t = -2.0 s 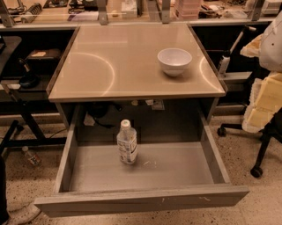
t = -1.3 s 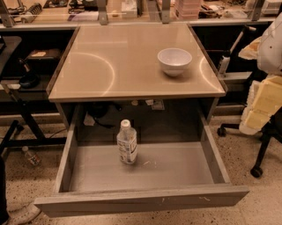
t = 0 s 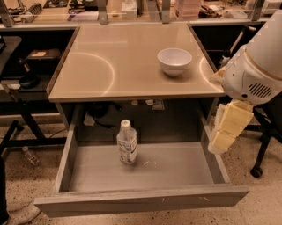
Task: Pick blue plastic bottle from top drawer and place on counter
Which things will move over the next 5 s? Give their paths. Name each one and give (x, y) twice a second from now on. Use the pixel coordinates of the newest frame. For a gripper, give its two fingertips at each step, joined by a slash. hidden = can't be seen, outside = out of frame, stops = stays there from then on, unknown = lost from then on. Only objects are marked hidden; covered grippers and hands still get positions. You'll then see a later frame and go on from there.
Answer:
robot gripper with yellow fingers: (215, 151)/(211, 80) (192, 160)/(194, 96) (176, 162)/(182, 105) (165, 161)/(176, 109) (151, 157)/(169, 106) (139, 151)/(161, 105) (136, 152)/(158, 108) (128, 154)/(151, 110) (116, 156)/(141, 113) (114, 155)/(139, 113) (113, 153)/(137, 113)

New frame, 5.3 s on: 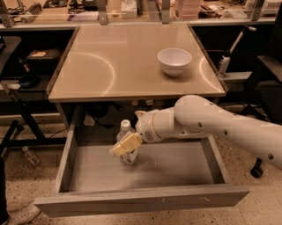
clear plastic bottle with white cap: (127, 143) (127, 143) (126, 143) (126, 141) (122, 134) (115, 117) (108, 93) (106, 73) (104, 53) (107, 49) (110, 53)
robot gripper with yellow fingers: (112, 152)/(136, 113) (114, 145)/(127, 120) (115, 139)/(123, 125) (113, 137)/(121, 123) (107, 130)/(116, 115) (97, 111)/(106, 94) (89, 87)/(98, 69) (87, 64)/(96, 48) (85, 42)/(94, 26) (91, 37)/(100, 24) (97, 43)/(105, 30)

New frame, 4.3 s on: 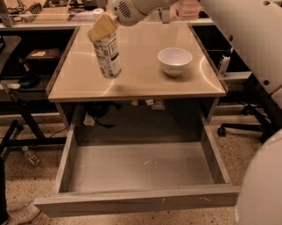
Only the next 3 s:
clear plastic bottle with white cap: (106, 47) (109, 51) (111, 57) (111, 57) (112, 56) (114, 55) (115, 54)
robot gripper with yellow fingers: (89, 35)/(98, 22) (95, 41)/(103, 28) (99, 47)/(107, 35) (99, 47)/(107, 35) (99, 49)/(109, 32) (98, 50)/(111, 28) (97, 52)/(114, 24)

